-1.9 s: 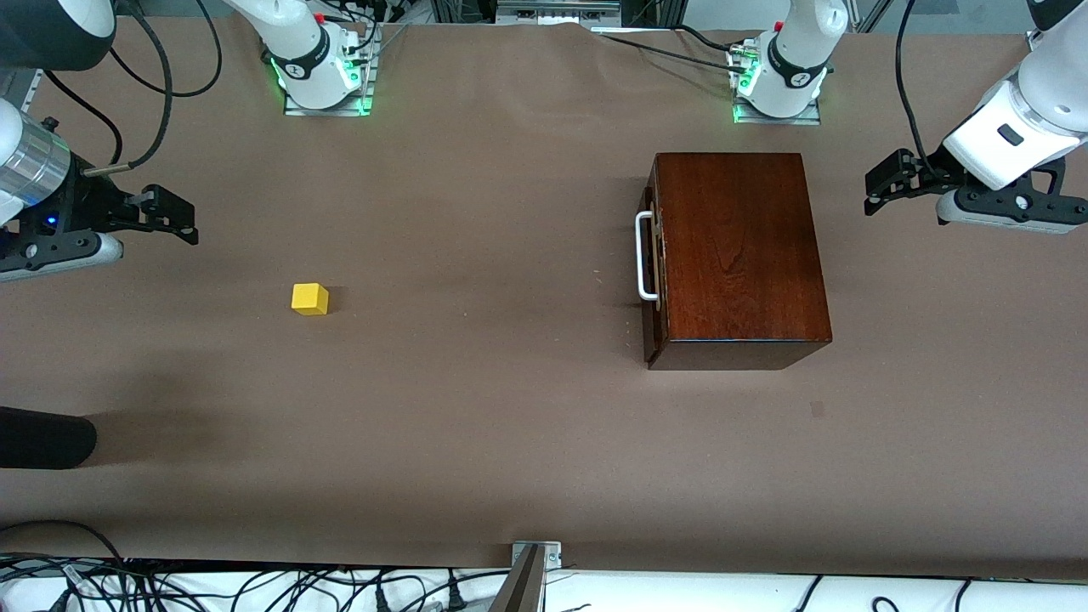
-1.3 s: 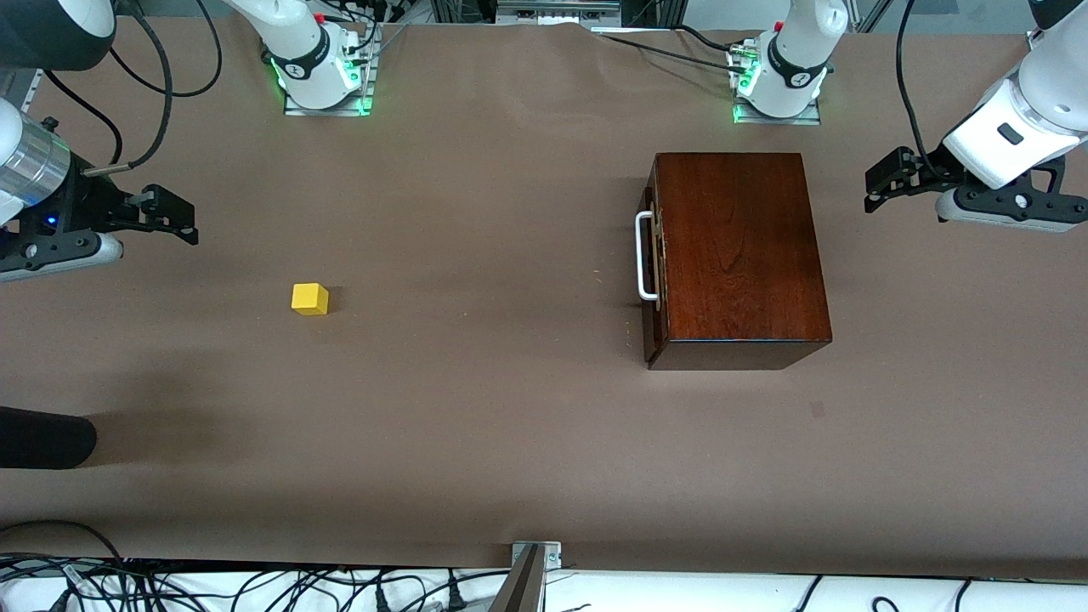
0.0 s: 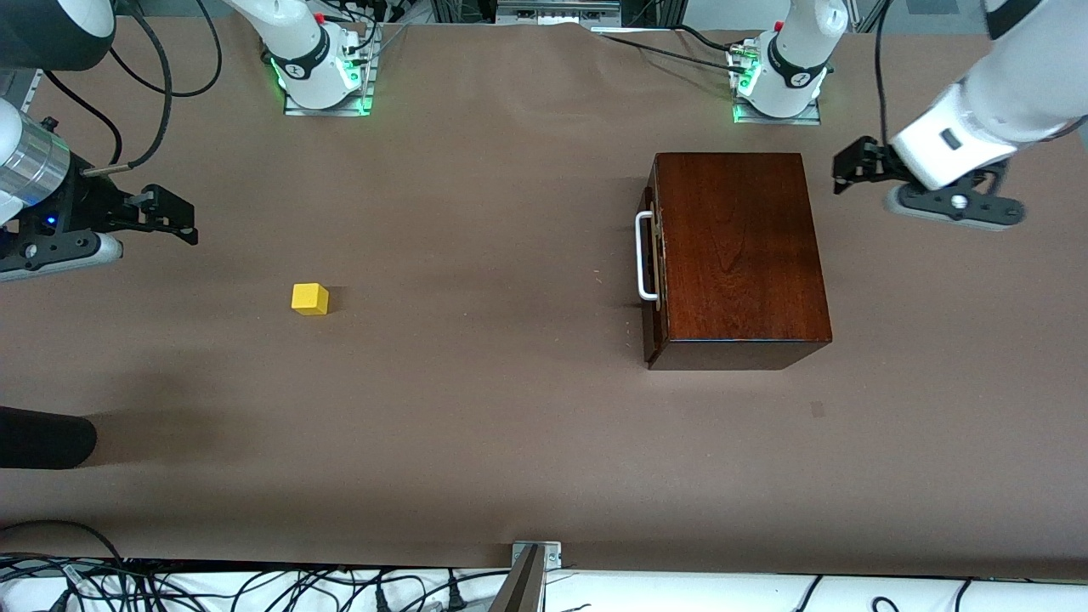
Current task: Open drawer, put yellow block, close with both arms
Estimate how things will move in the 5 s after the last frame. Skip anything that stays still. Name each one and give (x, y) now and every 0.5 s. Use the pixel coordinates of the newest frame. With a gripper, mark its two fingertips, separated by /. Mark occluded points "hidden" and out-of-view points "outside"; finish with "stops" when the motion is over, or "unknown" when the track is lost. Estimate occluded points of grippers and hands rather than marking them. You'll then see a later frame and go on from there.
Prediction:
wooden drawer with white handle: (724, 257) (724, 257) (724, 257) (724, 257) (724, 257) (722, 257) (710, 257) (689, 257) (670, 257) (658, 257) (647, 257)
robot's left gripper: (843, 185)/(909, 197) (731, 184)/(792, 196) (620, 207)/(676, 215) (595, 232)/(646, 235) (598, 235)/(646, 238) (597, 238)/(643, 239) (581, 237)/(626, 238) (561, 240)/(607, 239) (540, 240)/(585, 239) (530, 239)/(575, 239) (518, 235)/(564, 235)
robot's right gripper: (124, 251)/(193, 239) (123, 251)/(192, 239) (123, 251)/(192, 239) (123, 251)/(191, 239) (112, 253)/(182, 241) (94, 264)/(165, 254) (110, 271)/(179, 261) (168, 290)/(228, 277) (223, 319)/(274, 310) (258, 319)/(305, 313) (275, 306)/(320, 301)

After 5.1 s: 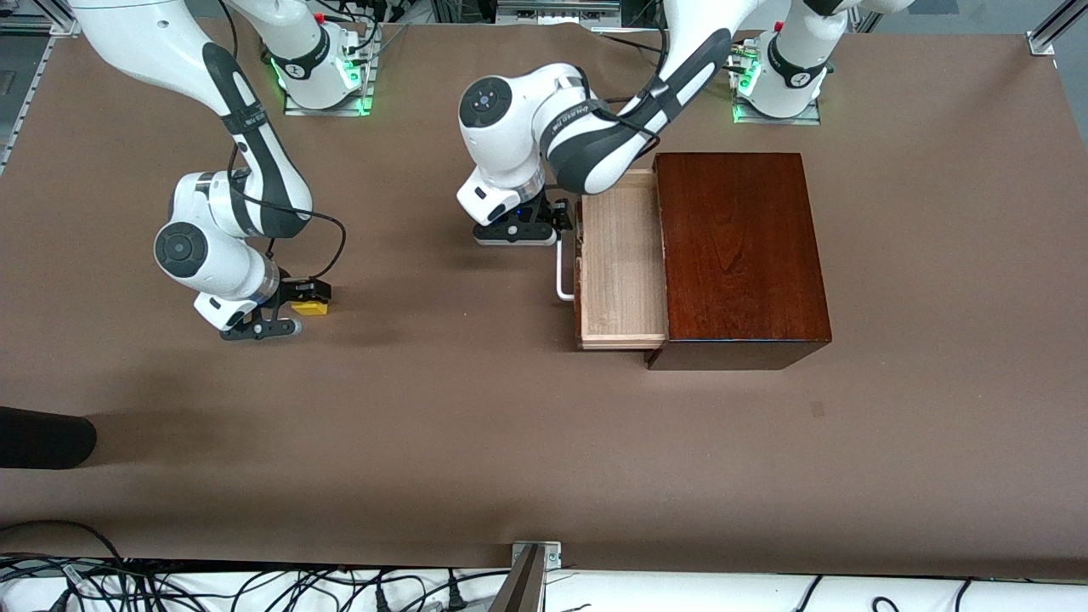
yellow block: (309, 299) (309, 299) (308, 303) (391, 277) (475, 252) (532, 238) (571, 233) (609, 228) stops
robot's left gripper: (512, 231)/(559, 232) (527, 216)/(577, 215) (658, 226)/(722, 226) (802, 248)/(870, 253) (896, 239)/(966, 242) (893, 229)/(962, 232) stops
robot's right gripper: (277, 303)/(322, 299) (290, 300)/(319, 298) (293, 304)/(318, 302) (313, 302)/(341, 294) (431, 270)/(457, 250) (553, 219)/(567, 192) (612, 219)/(615, 193) (612, 237)/(612, 213) (605, 245)/(604, 222) (604, 246)/(604, 222) (609, 254)/(608, 213)

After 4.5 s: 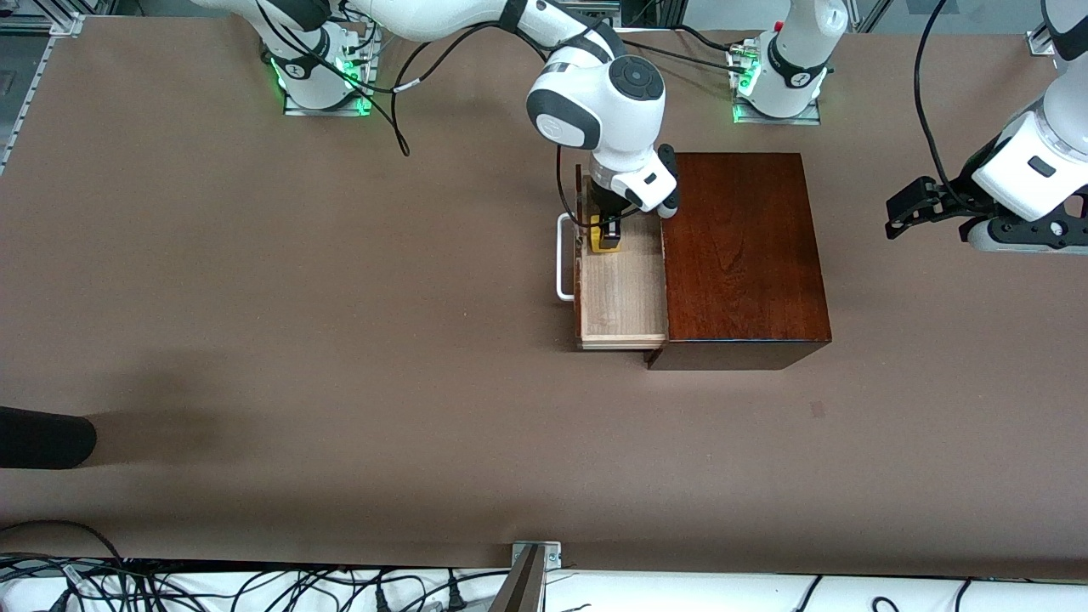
wooden drawer with white handle: (644, 257) (644, 257) (644, 257) (644, 257) (644, 257) (644, 257) (644, 257) (649, 257) (669, 257) (700, 257) (719, 257)
robot's left gripper: (891, 229)/(961, 232) (891, 229)/(960, 232) (881, 212)/(950, 216) (778, 144)/(839, 169) (663, 164)/(707, 207) (558, 192)/(583, 238) (534, 226)/(538, 272) (555, 237)/(554, 281) (577, 232)/(578, 277) (604, 231)/(609, 277) (623, 232)/(630, 278)
robot's right gripper: (604, 246)/(604, 222) (610, 254)/(609, 212) (569, 261)/(581, 214) (406, 318)/(452, 265) (238, 299)/(304, 254) (166, 228)/(237, 205) (131, 223)/(201, 209) (118, 226)/(188, 215) (117, 226)/(186, 215) stops

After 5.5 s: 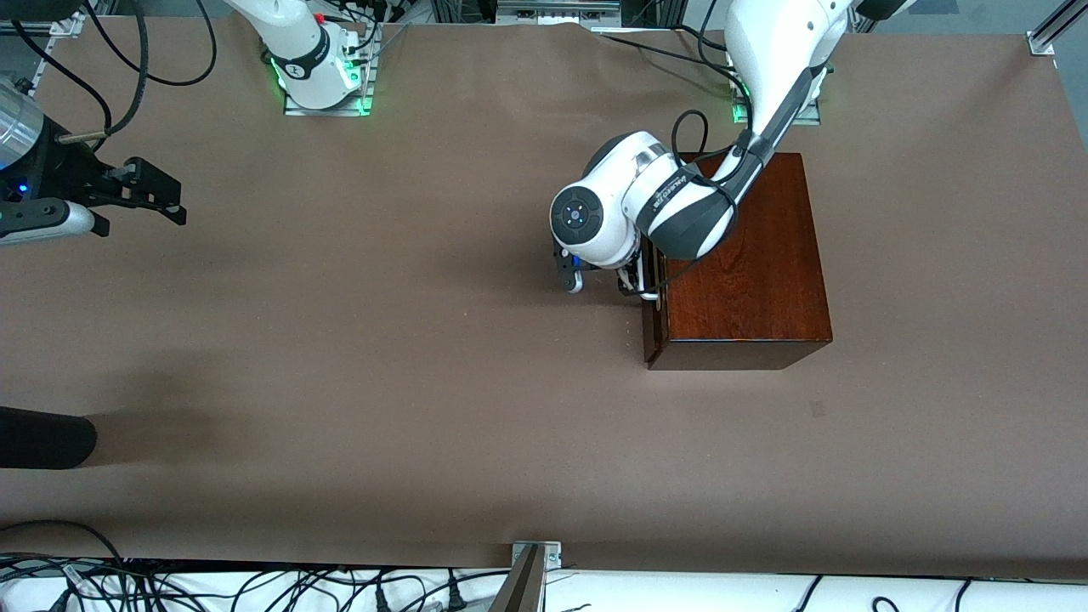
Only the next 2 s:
robot's left gripper: (628, 234)/(636, 280) (617, 196)/(643, 242) (747, 213)/(804, 248) (849, 223)/(919, 243) (868, 222)/(937, 224)

